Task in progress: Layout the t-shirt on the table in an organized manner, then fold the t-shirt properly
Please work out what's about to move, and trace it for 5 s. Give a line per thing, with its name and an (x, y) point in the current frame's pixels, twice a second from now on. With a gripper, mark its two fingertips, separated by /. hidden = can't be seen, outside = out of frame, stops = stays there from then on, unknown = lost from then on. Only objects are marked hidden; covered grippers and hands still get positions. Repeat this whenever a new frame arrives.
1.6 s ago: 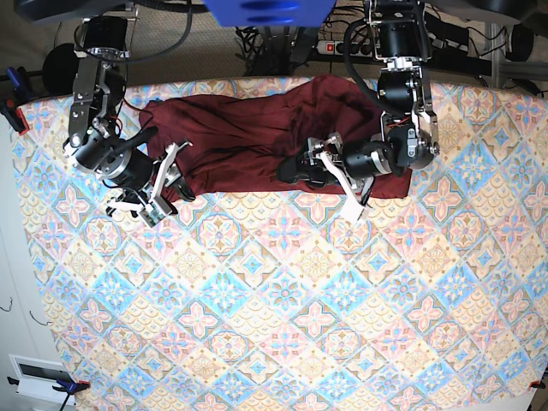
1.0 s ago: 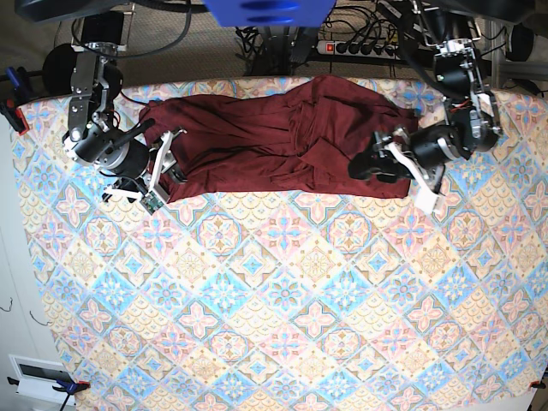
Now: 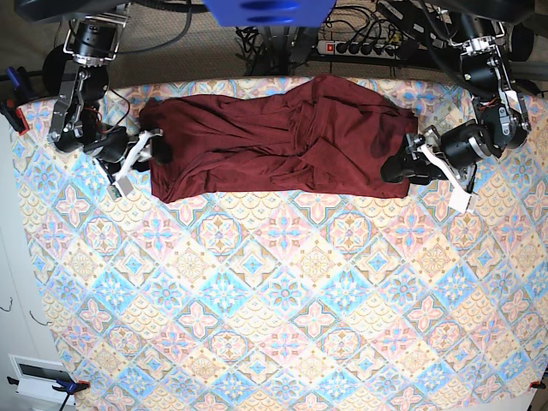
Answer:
maroon t-shirt: (282, 141) (285, 141) (286, 142) (284, 143) (251, 150) (235, 153) (252, 152) (268, 155) stops
robot's left gripper: (407, 171)/(383, 166) (407, 167)/(384, 165) (407, 168)/(384, 165) (408, 174)/(385, 171) (408, 177)/(385, 174) (408, 176)/(385, 173) (389, 164)/(379, 164) (381, 154)/(372, 155) (381, 157)/(372, 158) stops
robot's right gripper: (168, 145)/(151, 151) (189, 144)/(173, 149) (221, 134)/(207, 139) (213, 135)/(210, 136) (150, 172)/(148, 173) (136, 190)/(133, 191) (207, 190)/(204, 193) (273, 196)/(271, 198) (299, 171)/(294, 183) (207, 178)/(196, 191) (202, 171)/(186, 179)

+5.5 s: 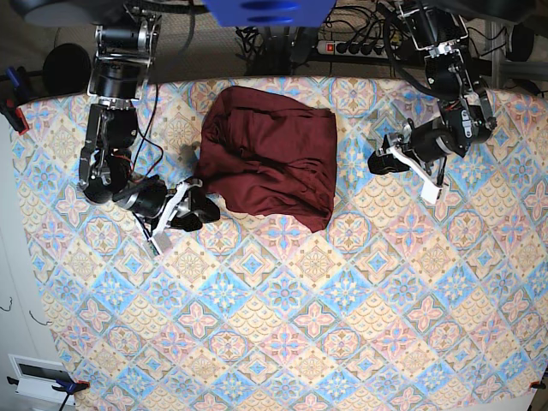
maroon t-shirt: (272, 155) (272, 155) (272, 154) (277, 159) (289, 157) (289, 158) (289, 158) (289, 160) (287, 161) (280, 160) (276, 160)
robot's left gripper: (379, 159)/(369, 159) (379, 160)/(369, 161) (379, 160)/(369, 161) (379, 160)/(370, 161) (379, 161)/(370, 161) (379, 161)/(369, 161) (378, 160)/(369, 161) (374, 159)/(365, 160) (338, 161)/(319, 154) (311, 166)/(288, 156) (275, 178)/(249, 166)
robot's right gripper: (215, 202)/(200, 210) (232, 191)/(217, 200) (243, 172)/(229, 181) (256, 190)/(254, 193) (271, 161)/(269, 164) (260, 156)/(254, 168) (270, 141)/(268, 147) (281, 139)/(280, 149) (231, 143)/(227, 159) (203, 184)/(194, 198) (191, 193)/(181, 205)

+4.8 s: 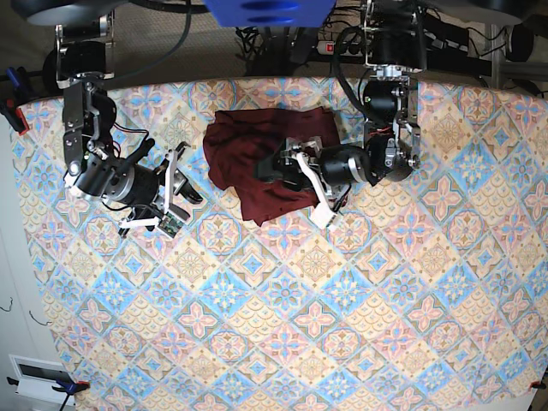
maroon t-shirt: (276, 160) (276, 160) (276, 160) (280, 160) (288, 161) (292, 161) (292, 161) (292, 160) (290, 157) stops
robot's left gripper: (285, 173)/(259, 163) (262, 169)/(260, 167) (299, 159)/(297, 157) (338, 125)/(337, 123) (347, 127)/(342, 122) (352, 132)/(333, 113) (349, 133)/(329, 113) (349, 135)/(330, 115) (349, 134)/(329, 115) (356, 154)/(340, 143) (345, 153)/(334, 151)
robot's right gripper: (191, 193)/(180, 206) (192, 195)/(182, 208) (183, 196)/(172, 208) (184, 196)/(173, 208) (238, 144)/(230, 162) (227, 156)/(219, 174) (229, 153)/(229, 155) (230, 125)/(229, 127) (227, 105)/(225, 113) (207, 131)/(200, 146) (205, 176)/(197, 189)

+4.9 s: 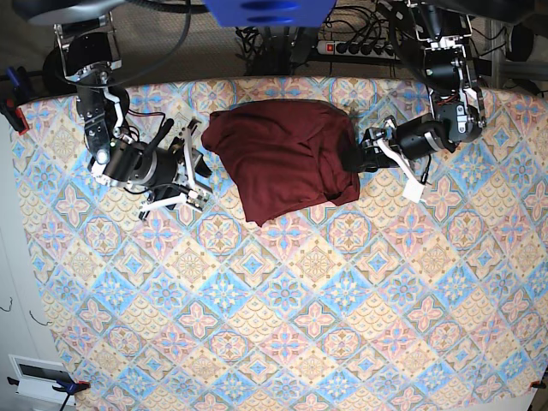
maroon t-shirt: (288, 157) (288, 157) (288, 156) (289, 153) (287, 153) (284, 158) (277, 171) (271, 182) (272, 183) (276, 183) (277, 183)
robot's left gripper: (358, 159)/(345, 157) (317, 128)/(316, 128) (336, 118)/(336, 118) (336, 105)/(335, 105) (315, 117)/(314, 117) (297, 105)/(296, 105) (314, 157)/(313, 157) (309, 201)/(308, 201) (296, 201)/(295, 201) (281, 230)/(280, 230) (346, 227)/(345, 227)
robot's right gripper: (198, 164)/(189, 178) (237, 204)/(236, 205) (269, 202)/(268, 203) (266, 212)/(265, 213) (275, 213)/(275, 214) (270, 198)/(270, 199) (219, 209)/(219, 209) (217, 199)/(217, 200) (213, 214)/(212, 215) (225, 184)/(225, 185) (226, 181)/(226, 181)

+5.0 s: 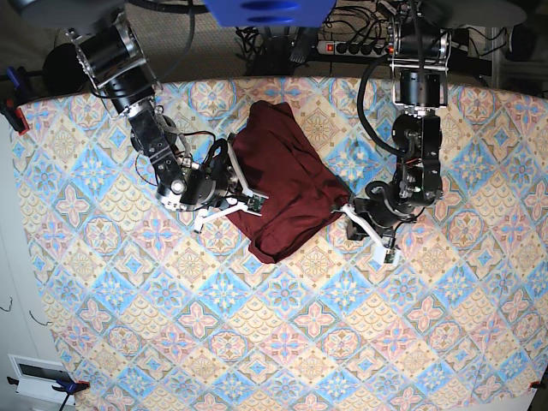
maroon t-shirt: (277, 183) (277, 183) (275, 182) (281, 185) (283, 186) (278, 188) (272, 191) (264, 194) (255, 196) (253, 198) (252, 199)
robot's left gripper: (346, 227)/(345, 227) (288, 225)/(287, 225) (270, 202)/(270, 202) (329, 228)/(329, 228) (345, 216)/(344, 216) (352, 163)/(351, 163) (318, 192)/(318, 192) (270, 222)/(269, 222) (300, 221)/(300, 221) (371, 184)/(371, 184) (376, 180)/(375, 180)
robot's right gripper: (226, 181)/(226, 181) (226, 180)/(225, 181) (227, 175)/(226, 176) (227, 175)/(227, 176) (231, 181)/(231, 182) (189, 202)/(189, 203) (194, 188)/(194, 188) (180, 160)/(179, 160) (230, 158)/(230, 158) (296, 166)/(296, 167) (305, 144)/(305, 145)

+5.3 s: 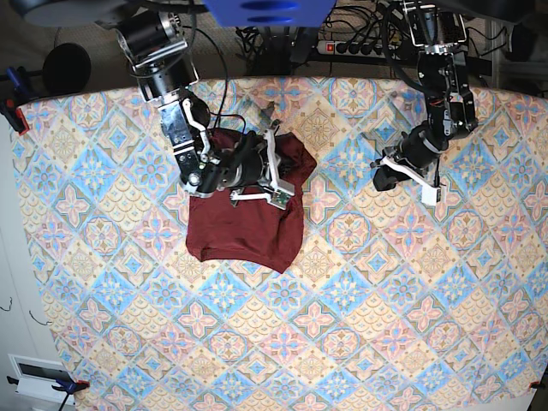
maroon t-shirt: (247, 200) (204, 223) (181, 230) (181, 226) (181, 224) (181, 224) (181, 224) (179, 223) (179, 223) (183, 222) (186, 222)
robot's left gripper: (374, 180)/(374, 180) (374, 180)/(373, 180) (370, 184)/(370, 184) (305, 213)/(304, 213) (232, 227)/(232, 227) (223, 245)/(223, 245) (243, 222)/(242, 223) (227, 210)/(227, 210) (226, 210)/(225, 210) (228, 207)/(227, 207) (229, 206)/(228, 206)
robot's right gripper: (275, 154)/(275, 154) (215, 171)/(214, 171) (181, 180)/(181, 180) (179, 183)/(178, 184) (114, 195)/(113, 195) (133, 183)/(133, 183) (144, 250)/(144, 251) (119, 221)/(119, 222) (109, 208)/(108, 208) (113, 188)/(113, 188) (114, 180)/(113, 180)

